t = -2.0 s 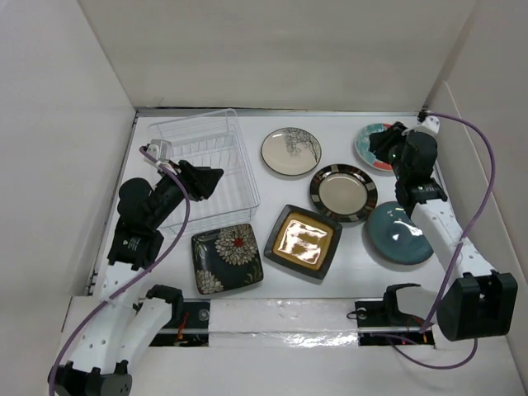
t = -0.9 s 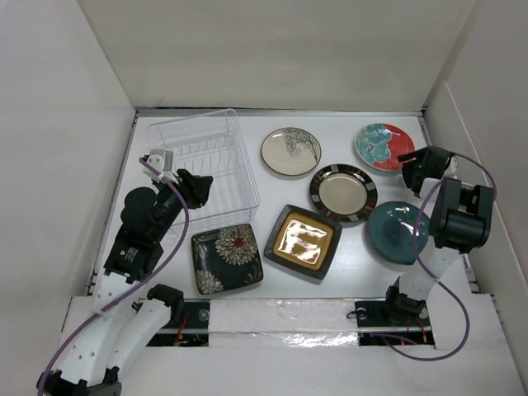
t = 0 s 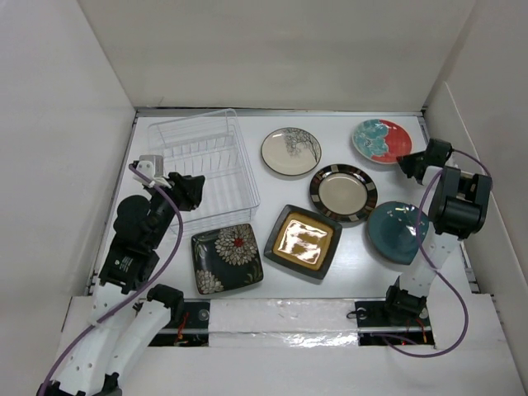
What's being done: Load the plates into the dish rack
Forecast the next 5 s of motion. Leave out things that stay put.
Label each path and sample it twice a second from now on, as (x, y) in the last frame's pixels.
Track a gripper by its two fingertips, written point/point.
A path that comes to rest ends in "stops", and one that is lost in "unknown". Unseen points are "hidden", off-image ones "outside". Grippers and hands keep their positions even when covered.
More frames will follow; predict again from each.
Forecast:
red and teal round plate: (382, 141) (382, 143) (338, 92) (260, 111) hidden hidden hidden (228, 137) stops
robot's left gripper: (191, 175)/(202, 175) (190, 175)/(202, 176) (188, 175)/(199, 175) (178, 176)/(192, 172) (178, 176)/(191, 172) (179, 177)/(192, 174) (180, 178)/(193, 174) stops
robot's right gripper: (399, 161)/(399, 161) (398, 155)/(398, 155) (362, 100)/(362, 100) (268, 96)/(268, 96) (253, 113)/(253, 112) (250, 107)/(251, 107) (238, 122)/(238, 122) (222, 132)/(235, 130) (296, 95)/(296, 95) (323, 142)/(335, 146) (313, 148)/(323, 152)

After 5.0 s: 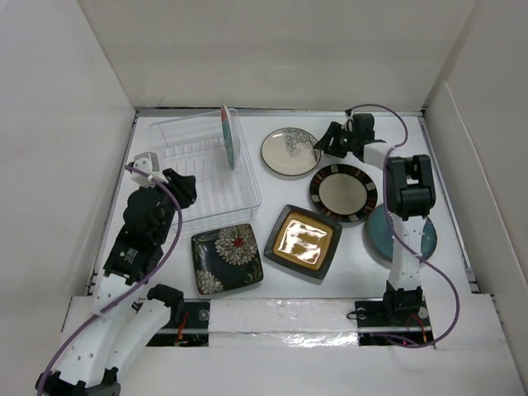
red and teal round plate: (228, 137) (228, 137) (228, 137) (228, 137) (228, 137) (228, 137) (228, 137) (228, 137) hidden (231, 125) (231, 125)
cream round plate with tree pattern: (291, 152) (286, 152) (300, 135) (246, 76) (224, 105) (216, 122) (214, 125) (212, 134) (214, 131) stops
robot's left gripper: (183, 178)/(193, 176) (181, 178)/(191, 175) (181, 178)/(191, 175) (179, 178)/(189, 175) (171, 178)/(182, 174) (166, 181)/(177, 176) (165, 181)/(176, 175) (166, 181)/(177, 175) (168, 181)/(179, 175) (167, 182)/(183, 174) (176, 179)/(181, 177)
robot's right gripper: (313, 148)/(322, 152) (309, 153)/(310, 154) (322, 138)/(322, 138) (278, 75)/(278, 75) (222, 104)/(222, 104) (233, 110)/(233, 110) (230, 115)/(230, 115) (223, 133)/(223, 133) (223, 128)/(223, 128) (210, 127)/(232, 123) (284, 129)/(284, 129)

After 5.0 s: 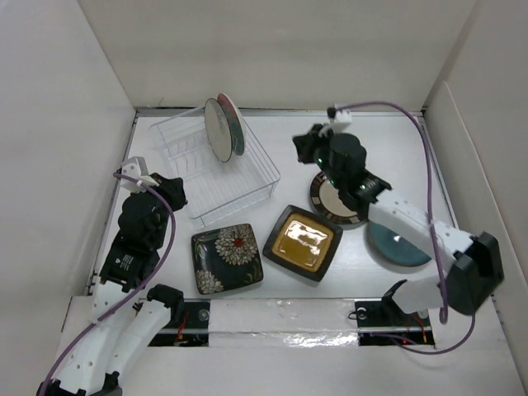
square yellow plate with dark rim: (303, 243) (303, 243) (303, 243) (301, 243) (302, 243) (319, 207) (275, 126) (245, 127) (218, 129) (213, 133) (210, 142)
robot's right gripper: (290, 138)/(290, 138) (323, 229)/(341, 236) (321, 247)/(334, 258) (317, 251)/(323, 258) (322, 254)/(323, 256) (343, 213)/(345, 213) (300, 122)/(301, 122) (231, 88)/(232, 88) (224, 113)/(224, 112) (215, 118)/(216, 117) (210, 123)/(212, 122)

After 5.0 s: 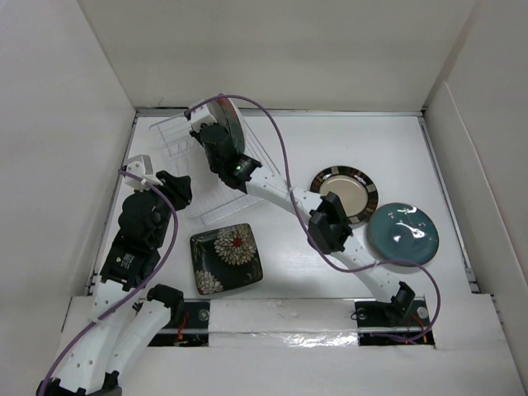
square yellow plate with dark rim: (210, 142) (216, 144) (218, 145) (218, 145) (218, 145) (213, 142) (210, 131) stops
robot's right gripper: (209, 123)/(212, 121) (201, 134)/(216, 127) (228, 97)/(254, 91) (217, 148)/(233, 141) (229, 138)/(229, 138) (223, 139)/(223, 139) (218, 127)/(219, 127) (213, 132)/(222, 129) (220, 142)/(241, 135) (259, 227)/(264, 224) (252, 259)/(263, 255)

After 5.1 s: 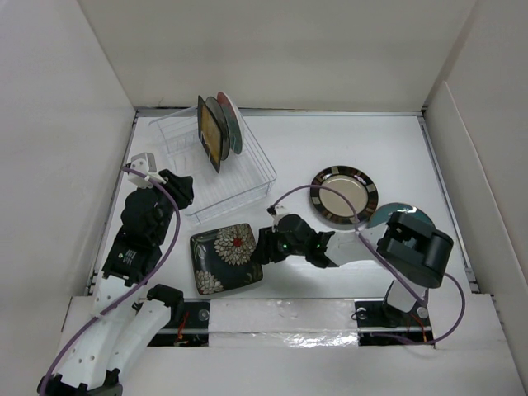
red and teal round plate: (230, 123) (230, 123) (230, 123) (230, 123) (231, 123) (233, 122) hidden (242, 129) stops
cream round plate with tree pattern: (217, 129) (217, 129) (217, 129) (217, 129) (218, 128) (220, 128) hidden hidden (231, 136) stops
square yellow plate with dark rim: (210, 134) (210, 134) (210, 134) (210, 134) (211, 134) (214, 134) hidden hidden hidden (224, 144) (224, 143)
square black floral plate: (226, 259) (230, 269) (246, 226) (258, 159) (256, 147) (247, 146) (225, 143) (221, 143) (217, 144) (214, 150) (213, 148)
white wire dish rack: (211, 164) (211, 164) (211, 164) (211, 164) (213, 164) (218, 165) (225, 172) (228, 175) stops
robot's left gripper: (182, 178)/(190, 176) (182, 178)/(190, 176) (184, 178)/(186, 177) (159, 186)/(169, 178) (173, 192)/(179, 188) (187, 195)/(190, 194) (195, 205)/(197, 204) (200, 199)/(210, 194) (190, 176)/(198, 173) (174, 168)/(182, 162) (176, 170)/(184, 165)
robot's right gripper: (251, 259)/(260, 256) (250, 265)/(250, 265) (277, 211)/(277, 211) (287, 148)/(287, 148) (287, 151)/(287, 151) (272, 140)/(272, 140) (246, 132)/(246, 132) (240, 133)/(240, 133) (237, 130)/(237, 130) (227, 139)/(227, 139) (215, 137)/(231, 131)

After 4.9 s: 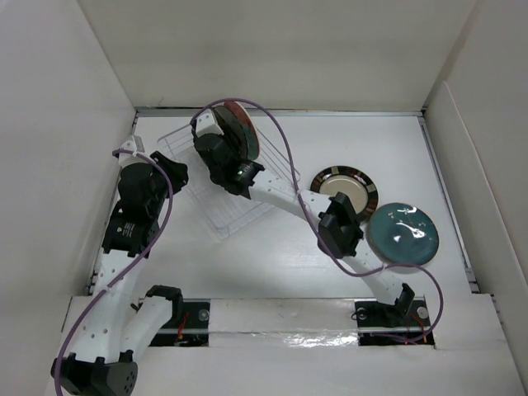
robot's left gripper: (175, 170)/(183, 164) (178, 172)/(186, 167) (179, 172)/(187, 167) (179, 172)/(188, 167) (180, 172)/(189, 167) (181, 173)/(189, 168) (181, 173)/(189, 168) (181, 173)/(190, 169) (183, 174)/(191, 170) (204, 174)/(206, 173) (218, 175)/(221, 175)
robot's right gripper: (217, 143)/(230, 136) (226, 146)/(239, 142) (227, 151)/(239, 149) (225, 158)/(234, 157) (228, 156)/(230, 155) (228, 141)/(229, 141) (232, 149)/(233, 148) (227, 152)/(239, 151) (265, 152)/(265, 152) (398, 201)/(412, 219) (435, 220)/(440, 242)

